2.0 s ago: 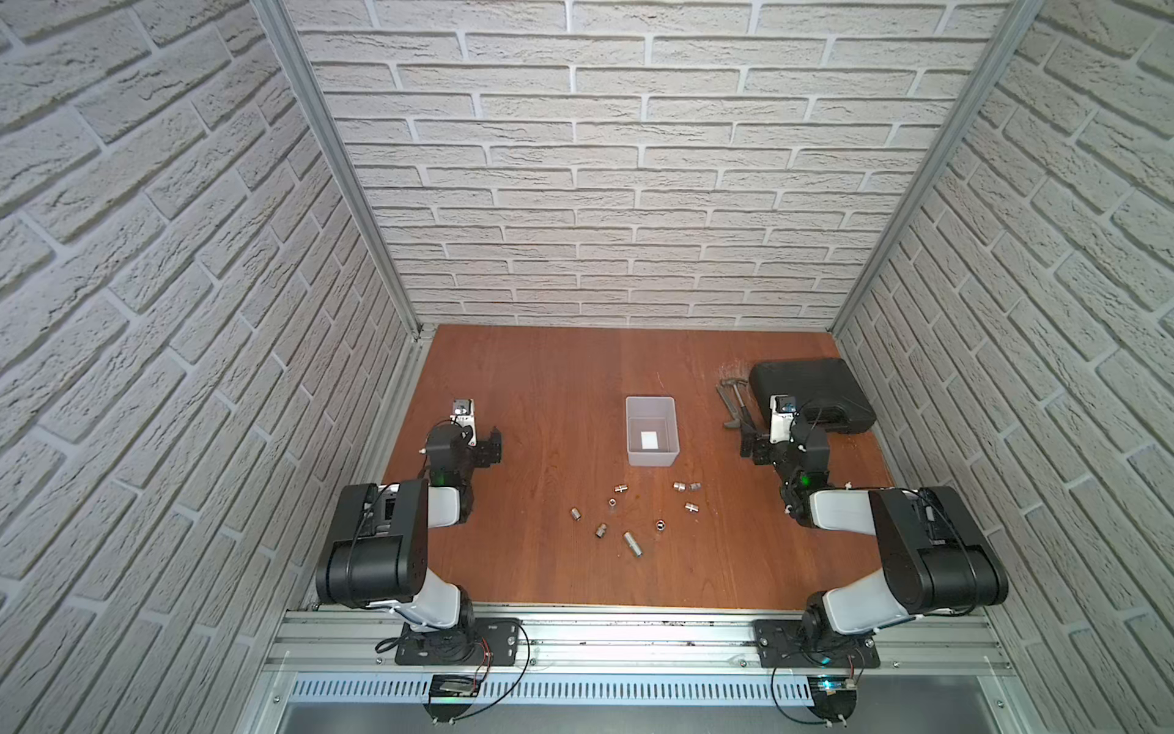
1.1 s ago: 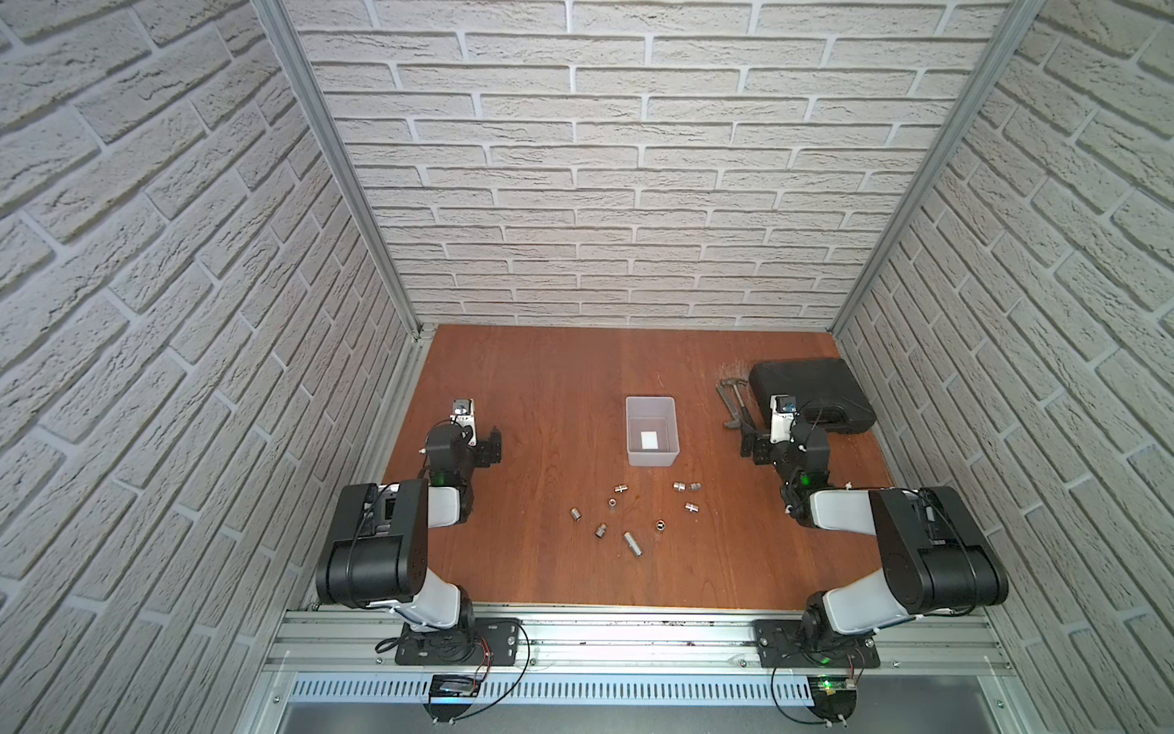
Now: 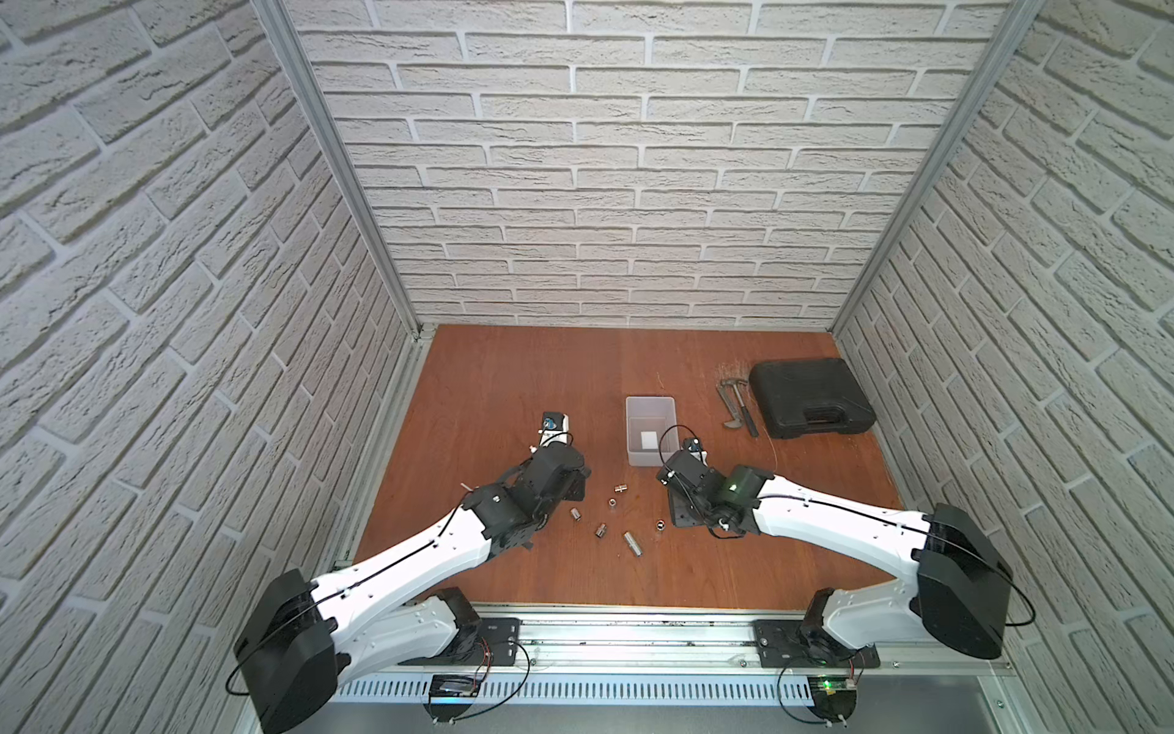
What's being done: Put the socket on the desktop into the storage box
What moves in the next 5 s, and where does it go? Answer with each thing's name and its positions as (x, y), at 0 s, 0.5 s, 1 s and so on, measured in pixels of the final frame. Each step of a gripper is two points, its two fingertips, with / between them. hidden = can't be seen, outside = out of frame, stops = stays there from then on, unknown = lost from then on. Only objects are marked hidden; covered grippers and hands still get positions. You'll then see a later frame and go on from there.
robot's left gripper: (560, 458)/(582, 457) (539, 479)/(564, 476) (550, 482)/(575, 480) (554, 487)/(578, 485) stops
robot's right gripper: (675, 504)/(703, 501) (673, 493)/(700, 494) (682, 499)/(706, 501) (683, 504)/(702, 506) (685, 504)/(696, 506) (679, 511)/(690, 512) (674, 490)/(685, 491) (692, 458)/(702, 460) (666, 420)/(677, 422) (647, 423)/(657, 425) (642, 421)/(665, 424)

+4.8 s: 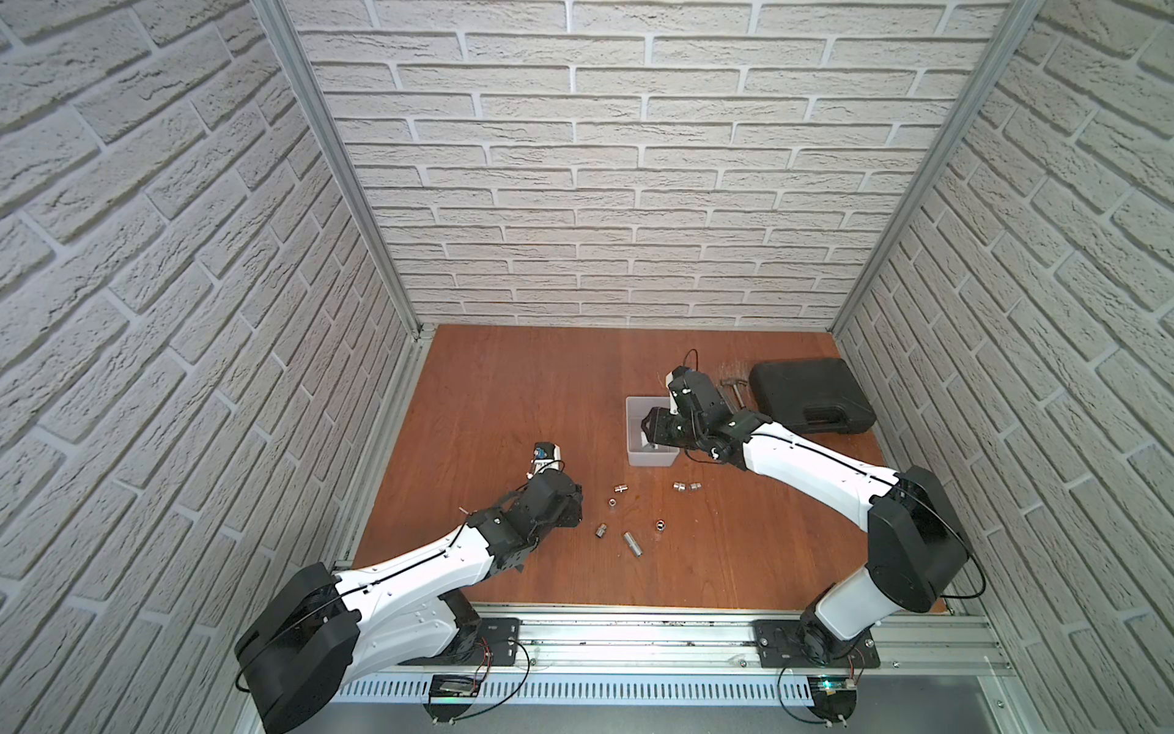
robot's left gripper: (555, 491)/(580, 488) (555, 492)/(580, 489) (556, 504)/(579, 501) (569, 506)/(593, 506) (561, 521)/(583, 520) (570, 515)/(590, 514) (574, 517)/(593, 518) stops
robot's right gripper: (644, 423)/(661, 426) (661, 430)/(680, 431) (694, 489)/(704, 489) (700, 489)/(710, 490) (703, 490)/(714, 490) stops

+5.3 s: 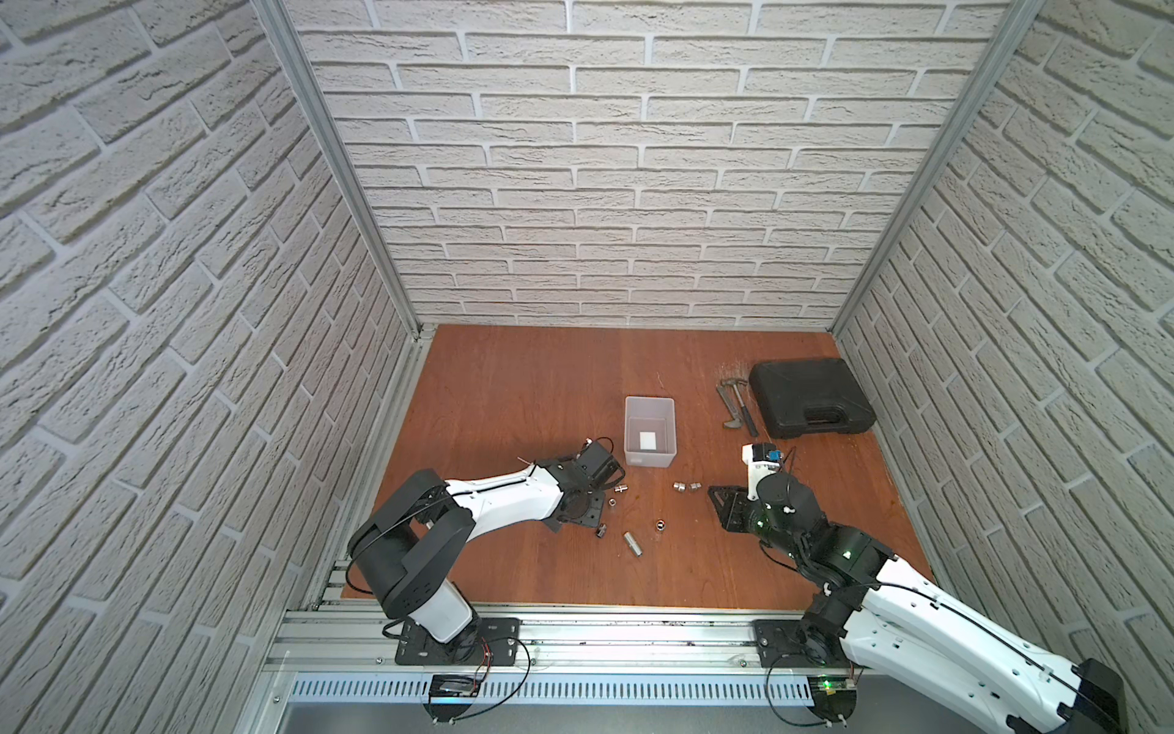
robot's left gripper: (575, 509)/(591, 511) (576, 510)/(589, 511) (579, 506)/(589, 507) (595, 471)/(605, 473) (627, 419)/(637, 420) (639, 420)/(649, 421) (640, 424)/(649, 425) (640, 427)/(650, 428) (644, 420)/(653, 420) (643, 419)/(653, 419) (645, 418)/(663, 419)

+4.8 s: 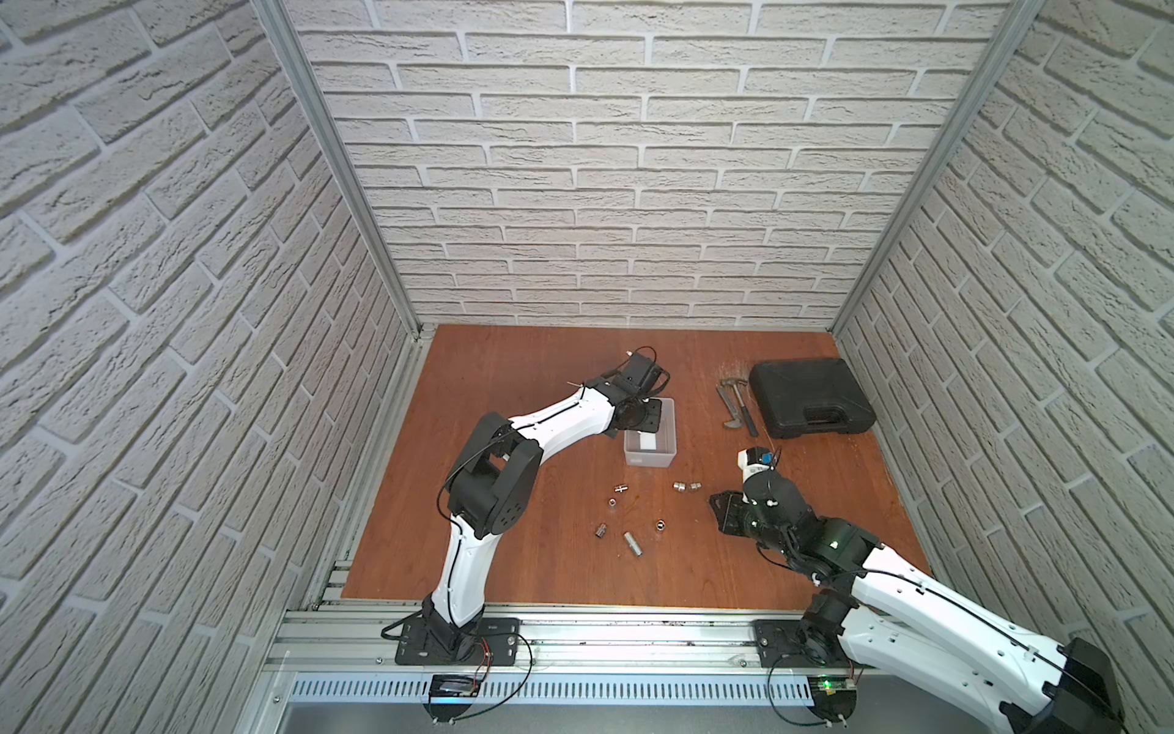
robot's left gripper: (642, 419)/(659, 419) (649, 411)/(666, 414) (562, 463)/(588, 464) (554, 481)/(577, 480) (554, 481)/(577, 479) (555, 485)/(576, 482) (556, 486)/(577, 483) (556, 488)/(577, 486) (558, 490)/(579, 487) (561, 488)/(581, 486) (553, 479)/(574, 478)
robot's right gripper: (711, 500)/(720, 501) (708, 499)/(723, 502) (704, 504)/(726, 507) (690, 488)/(708, 488) (692, 491)/(710, 491) (691, 490)/(707, 489) (690, 486)/(705, 486) (691, 485)/(703, 485) (694, 485)/(705, 485) (697, 467)/(708, 467) (680, 444)/(691, 444)

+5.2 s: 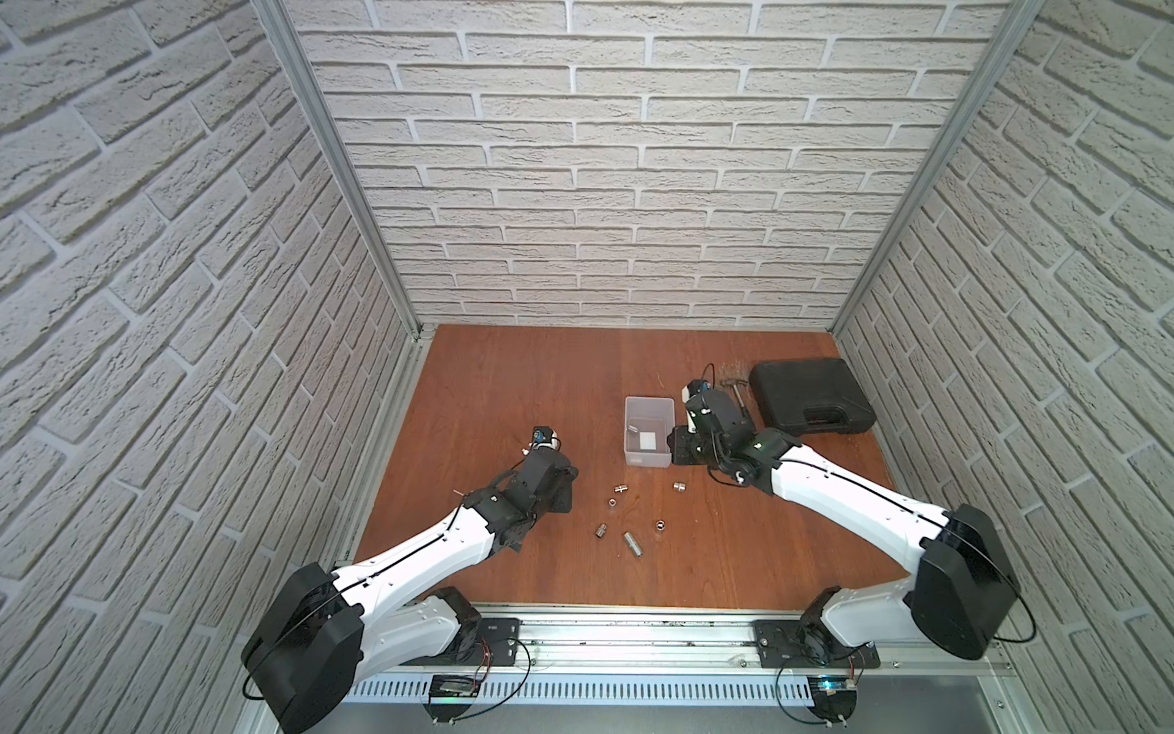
robot's left gripper: (548, 479)/(569, 478) (545, 479)/(567, 477) (542, 475)/(564, 470) (547, 481)/(567, 476) (554, 482)/(574, 478) (596, 476)/(616, 477) (600, 493)/(618, 495) (604, 496)/(621, 499) stops
robot's right gripper: (669, 439)/(680, 439) (655, 424)/(664, 425) (653, 416)/(662, 417) (644, 420)/(656, 421) (651, 418)/(668, 419) (687, 450)/(702, 451) (692, 453)/(707, 454) stops

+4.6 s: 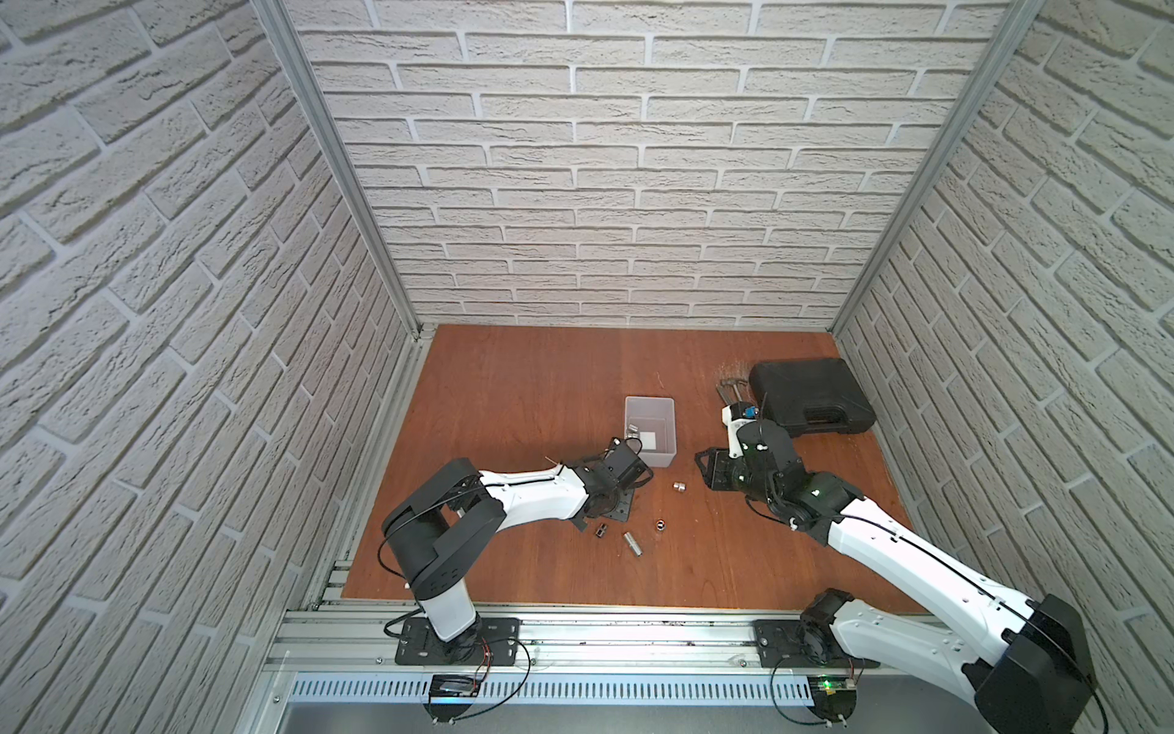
robot's left gripper: (609, 500)/(620, 502) (608, 504)/(619, 506) (609, 503)/(617, 504) (606, 499)/(614, 500) (605, 485)/(614, 487) (597, 456)/(605, 457) (593, 433)/(601, 434) (598, 421)/(606, 421) (620, 401)/(628, 401) (640, 410)/(648, 410) (646, 415)/(653, 415)
robot's right gripper: (697, 457)/(712, 457) (697, 457)/(712, 457) (697, 456)/(712, 457) (703, 453)/(719, 455) (720, 450)/(734, 454) (729, 444)/(743, 450) (733, 443)/(746, 449) (735, 445)/(748, 450) (731, 453)/(743, 459) stops

